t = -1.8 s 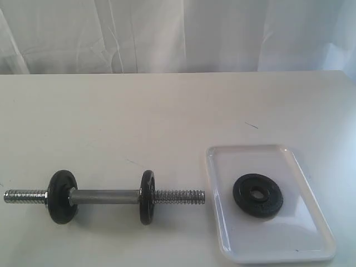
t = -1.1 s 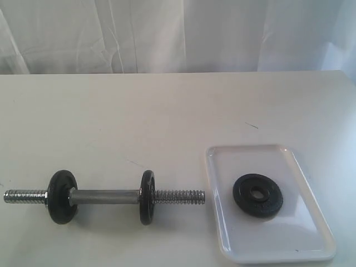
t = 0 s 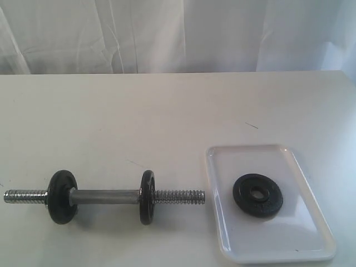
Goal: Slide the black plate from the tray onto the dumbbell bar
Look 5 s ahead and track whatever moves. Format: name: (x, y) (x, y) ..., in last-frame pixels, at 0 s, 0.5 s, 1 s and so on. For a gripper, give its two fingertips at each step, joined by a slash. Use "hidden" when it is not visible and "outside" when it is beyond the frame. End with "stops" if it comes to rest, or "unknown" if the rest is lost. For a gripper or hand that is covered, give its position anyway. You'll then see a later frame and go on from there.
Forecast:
chrome dumbbell with black plates: (104, 197) (104, 197) (104, 197) (104, 197) (104, 197) (104, 197) (104, 197) (104, 197) (104, 197) (103, 199) (101, 203)
robot's left gripper: outside outside (108, 181)/(109, 183) (105, 183)/(101, 205) (107, 179)/(103, 213) (108, 183)/(105, 216) (108, 187)/(106, 219) (112, 187)/(113, 216) (114, 194)/(115, 222) (115, 195)/(118, 221) (117, 202)/(118, 219)

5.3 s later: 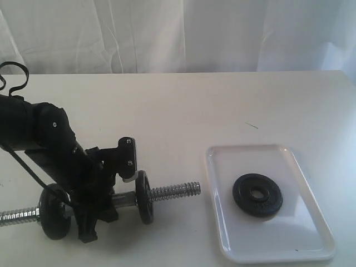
robot's left gripper: (114, 201)/(116, 218) (114, 192)/(116, 209) stops
robot's right gripper: outside outside outside outside outside (287, 92)/(287, 92) (252, 159)/(253, 159) (232, 173)/(273, 150) (235, 192)/(274, 167) (237, 207)/(275, 183) (237, 214)/(275, 190)

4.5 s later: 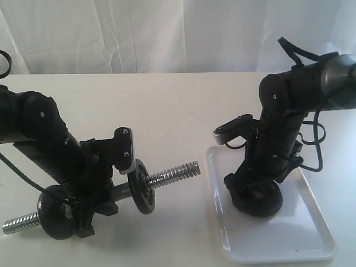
black weight plate: (258, 195) (258, 196) (259, 197) (265, 188) (271, 178) (268, 167) (249, 155) (229, 151) (221, 151) (216, 153) (209, 157)
robot's right gripper: (237, 207)/(275, 183) (237, 214)/(275, 190) (242, 217)/(279, 195) (251, 211)/(289, 188) (253, 195)/(291, 173) (242, 167)/(276, 163) (230, 156)/(256, 158) (216, 148)/(242, 153) (200, 157)/(226, 158) (197, 152)/(223, 155) (186, 156)/(211, 161)

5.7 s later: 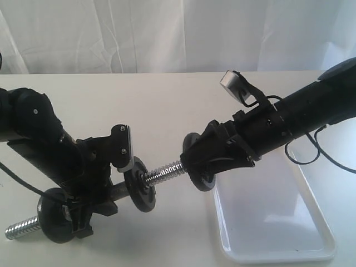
black weight plate: (199, 162) (195, 163) (192, 163) (187, 165) (180, 170) (177, 168) (170, 172) (163, 175) (157, 179) (151, 185) (147, 187)
robot's right gripper: (180, 162)/(204, 168) (180, 162)/(204, 169) (173, 158)/(196, 171) (169, 161)/(192, 172) (163, 167)/(186, 178) (161, 163)/(183, 176) (144, 173)/(168, 185) (141, 171)/(166, 184) (138, 164)/(165, 182) (147, 163)/(172, 182) (176, 149)/(200, 171)

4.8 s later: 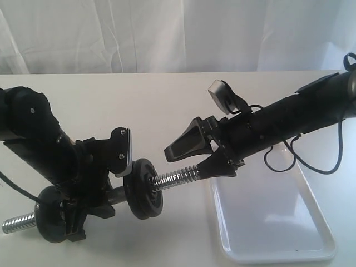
chrome dumbbell with black plates: (100, 200) (100, 200) (100, 202) (100, 208) (102, 211) (106, 209) (107, 208) (107, 208) (107, 210) (107, 212) (119, 204)
black weight plate: (147, 187) (147, 188) (148, 190) (153, 200) (156, 204) (162, 201) (165, 200) (165, 200) (163, 196) (160, 188) (167, 173)
robot's left gripper: (112, 194)/(112, 213) (112, 194)/(112, 213) (112, 196)/(112, 215) (114, 202)/(114, 220) (117, 205)/(118, 223) (121, 207)/(123, 224) (122, 208)/(123, 225) (118, 203)/(123, 236) (118, 212)/(122, 228) (116, 212)/(124, 225) (127, 205)/(137, 215)
robot's right gripper: (164, 157)/(189, 175) (197, 141)/(212, 155) (221, 107)/(221, 107) (230, 52)/(230, 52) (233, 43)/(233, 43) (232, 50)/(232, 50) stops

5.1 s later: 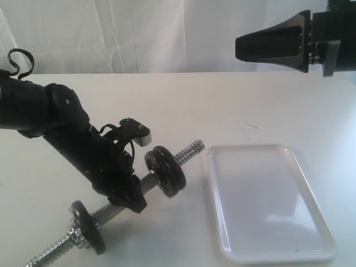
chrome dumbbell with black plates: (124, 200) (141, 188) (157, 176) (171, 175) (173, 178) (171, 180) (173, 181) (173, 181) (175, 181) (182, 180) (188, 179)
black weight plate: (170, 168) (175, 147) (174, 133) (178, 135) (179, 139) (175, 143) (177, 144) (177, 144) (178, 144) (183, 144) (189, 144)
robot's left gripper: (133, 198)/(144, 208) (149, 183)/(161, 189) (166, 169)/(180, 167) (176, 172)/(191, 167) (178, 173)/(192, 166) (174, 179)/(187, 170) (175, 180)/(189, 173) (176, 181)/(190, 174) (175, 181)/(190, 174) (175, 182)/(190, 174) (181, 166)/(197, 157)

